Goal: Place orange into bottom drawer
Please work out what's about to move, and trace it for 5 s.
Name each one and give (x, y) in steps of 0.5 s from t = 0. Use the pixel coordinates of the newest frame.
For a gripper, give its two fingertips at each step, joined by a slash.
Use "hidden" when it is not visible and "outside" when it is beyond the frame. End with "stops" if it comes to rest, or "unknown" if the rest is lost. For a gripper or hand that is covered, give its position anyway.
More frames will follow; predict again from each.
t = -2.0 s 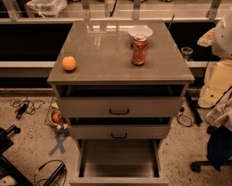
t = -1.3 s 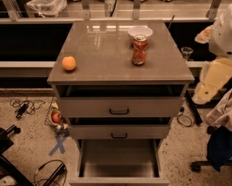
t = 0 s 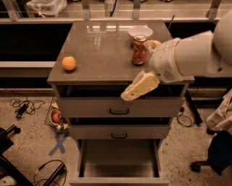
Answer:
robot gripper: (124, 97)/(145, 44) (112, 88)/(140, 43) (100, 81)/(131, 41) (88, 74)/(119, 39) (77, 70)/(107, 39) (69, 68)/(97, 41) (60, 70)/(87, 45) (61, 68)/(77, 53) (61, 67)/(71, 57) (61, 67)/(69, 58) (61, 67)/(68, 58)

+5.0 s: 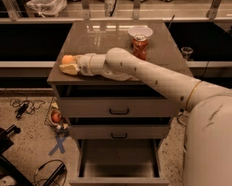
orange: (69, 62) (70, 48) (72, 66) (82, 93) (110, 114) (109, 115) (109, 125) (113, 143) (114, 151) (114, 153) (113, 152)
robot gripper: (61, 67)/(68, 58) (61, 54)/(69, 43) (63, 74)/(72, 60) (73, 102)/(82, 87) (102, 122)/(110, 109) (101, 123)/(109, 110) (101, 132)/(109, 120) (107, 150)/(112, 137) (109, 158)/(114, 145) (110, 160)/(114, 148) (108, 159)/(112, 147)

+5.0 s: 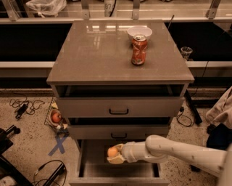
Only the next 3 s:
orange: (113, 152) (111, 156) (109, 160) (108, 163) (108, 164) (108, 165) (107, 166)
robot gripper: (108, 159)/(112, 147) (107, 162)/(111, 152) (105, 166)/(109, 156) (104, 168)/(108, 160) (104, 169)/(108, 161) (103, 170)/(108, 162) (103, 171)/(109, 162)

